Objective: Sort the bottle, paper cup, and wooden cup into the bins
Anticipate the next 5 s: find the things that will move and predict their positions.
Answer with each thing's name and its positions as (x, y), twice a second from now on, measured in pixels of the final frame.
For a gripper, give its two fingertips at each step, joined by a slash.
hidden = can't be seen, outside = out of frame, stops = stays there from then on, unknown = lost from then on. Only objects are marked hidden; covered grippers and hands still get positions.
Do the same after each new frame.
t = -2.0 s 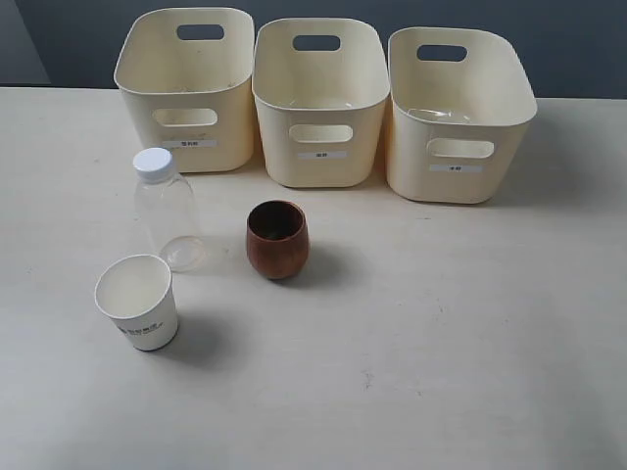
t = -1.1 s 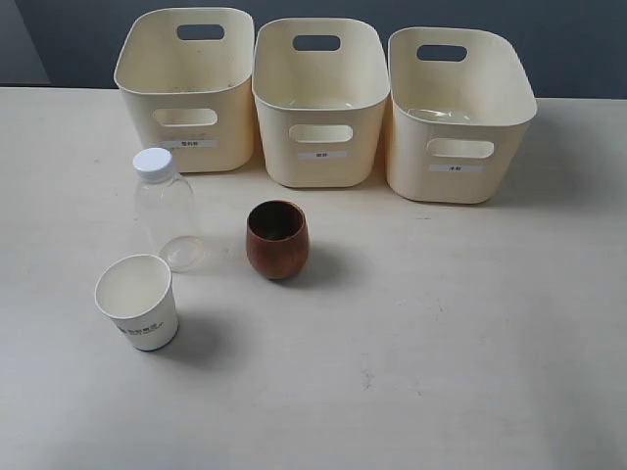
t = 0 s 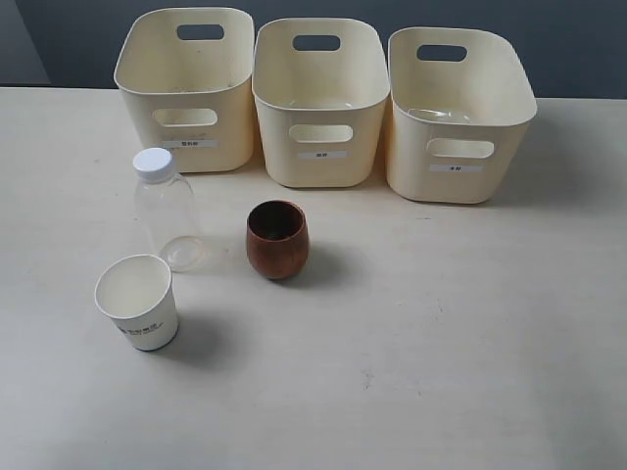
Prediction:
robot's right gripper: outside outside outside outside outside (190, 91)/(190, 91) (161, 131)/(161, 131) (119, 217)/(119, 217) (135, 285)/(135, 284) (118, 294)/(118, 294) (164, 236)/(164, 236)

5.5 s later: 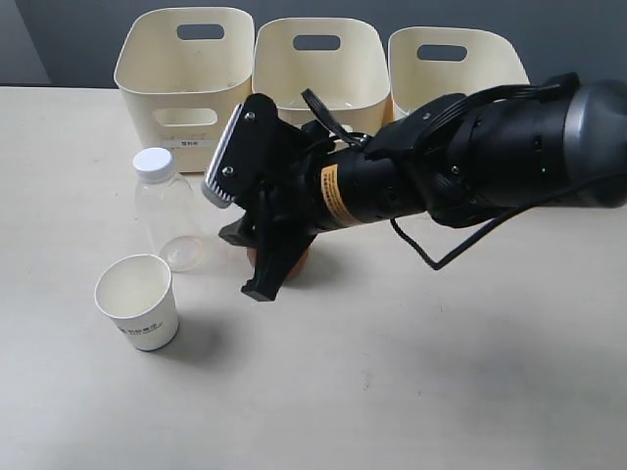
brown wooden cup: (277, 240) (277, 240) (277, 240) (277, 240) (277, 240) (277, 240) (277, 240) (277, 240) (286, 236) (303, 222) (360, 138)
robot's right gripper: (223, 240)/(237, 202) (244, 263)/(279, 196) (249, 286)/(278, 219) (237, 269)/(266, 204) (244, 275)/(270, 215) (248, 274)/(274, 215) (242, 280)/(268, 221) (243, 280)/(269, 224) (268, 264)/(272, 256) (277, 237)/(281, 229) (323, 54)/(330, 45)

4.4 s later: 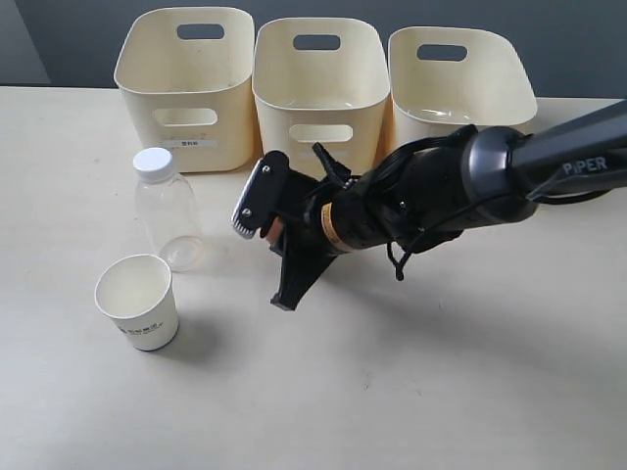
brown wooden cup: (295, 233) (352, 149) (409, 66) (445, 28) (448, 59) (450, 83) (432, 122) (427, 131) hidden hidden hidden
robot's right gripper: (277, 248)/(280, 240) (309, 86)/(315, 77) outside (422, 56)/(430, 52) (424, 98)/(430, 95) (424, 99)/(430, 95) (407, 103)/(435, 89) (353, 64)/(377, 41) (158, 188)/(169, 146) (122, 286)/(138, 230) (137, 324)/(147, 268)

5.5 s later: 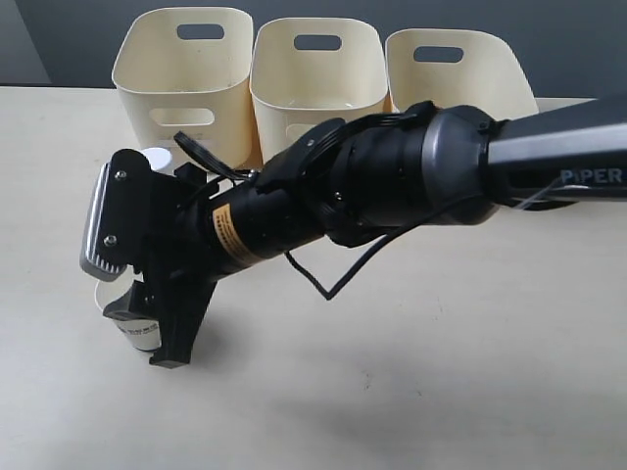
white paper cup: (138, 302) (138, 302) (138, 302) (138, 302) (138, 302) (141, 304) (141, 305) (138, 300) (121, 272) (120, 169) (233, 35)
robot's right gripper: (106, 319)/(116, 260) (100, 326)/(110, 271) (108, 341)/(118, 288) (109, 342)/(120, 289) (109, 342)/(120, 289) (121, 356)/(131, 308) (130, 335)/(130, 333) (131, 334)/(132, 333) (121, 319)/(121, 317) (93, 177)/(94, 175) (223, 42)/(224, 41)

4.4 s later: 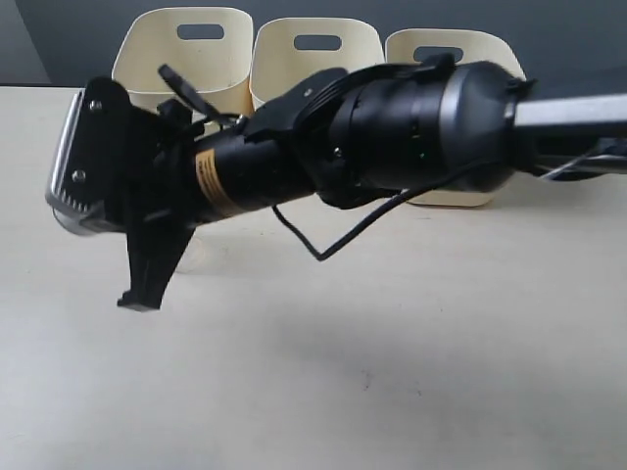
white paper cup: (98, 196) (211, 62) hidden (330, 47) (332, 63) (326, 91) (322, 107) stops
robot's right gripper: (84, 223)/(84, 221) (188, 56)/(189, 55) outside (309, 32)/(310, 32) (316, 72)/(317, 71) (310, 91)/(324, 87) (303, 94)/(329, 86) (301, 94)/(328, 87) (278, 62)/(305, 54) (139, 87)/(164, 71) (86, 109)/(114, 89)

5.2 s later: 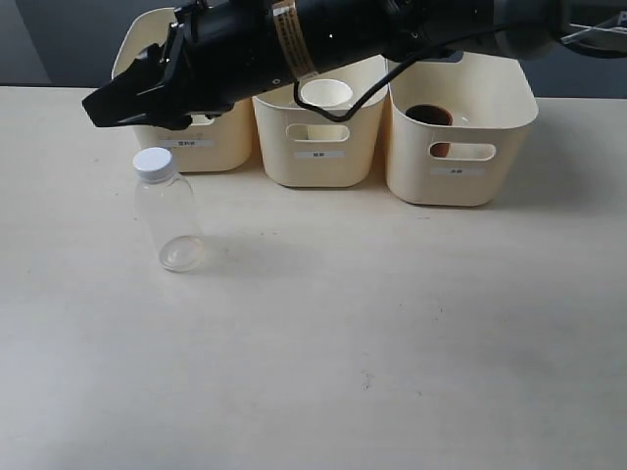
robot's right gripper: (84, 113)/(111, 92) (139, 101)/(164, 77) (165, 140)/(206, 85) (150, 172)/(185, 124) (120, 181)/(160, 141) (119, 182)/(162, 141) (127, 170)/(180, 127) (134, 184)/(186, 142) (127, 176)/(180, 134) (128, 182)/(180, 140) (130, 179)/(168, 149)

